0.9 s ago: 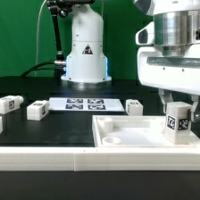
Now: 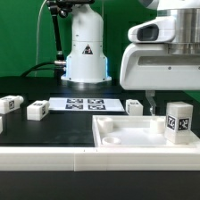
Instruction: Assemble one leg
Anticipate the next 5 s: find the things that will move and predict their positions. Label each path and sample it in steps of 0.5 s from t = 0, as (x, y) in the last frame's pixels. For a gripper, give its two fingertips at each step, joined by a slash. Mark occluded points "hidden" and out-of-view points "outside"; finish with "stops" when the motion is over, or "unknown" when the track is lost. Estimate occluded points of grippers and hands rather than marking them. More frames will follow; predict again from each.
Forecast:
gripper: (161, 115)/outside (162, 117)/(198, 115) (171, 117)/(187, 116) (170, 117)/(188, 117) (174, 116)/(187, 119) (166, 115)/(189, 120) (158, 116)/(198, 118) (162, 115)/outside (163, 116)/(196, 113) (172, 115)/(188, 113) (170, 114)/(188, 115)

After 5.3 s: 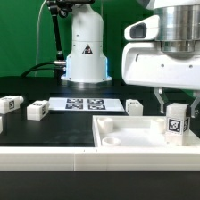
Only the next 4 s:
white table leg with tags: (177, 124) (178, 124) (179, 124) (179, 124) (179, 124) (177, 124) (176, 124) (172, 124) (167, 123)
white square tabletop: (143, 133) (143, 133) (143, 133) (143, 133) (143, 133) (141, 133) (142, 133) (140, 132) (137, 132)
gripper: (171, 114)/(188, 116) (172, 113)/(187, 116) (161, 112)/(198, 117) (159, 115)/(198, 115) (161, 115)/(194, 113) (170, 115)/(185, 114) (168, 114)/(186, 115) (163, 113)/(180, 115) (153, 111)/(182, 117)

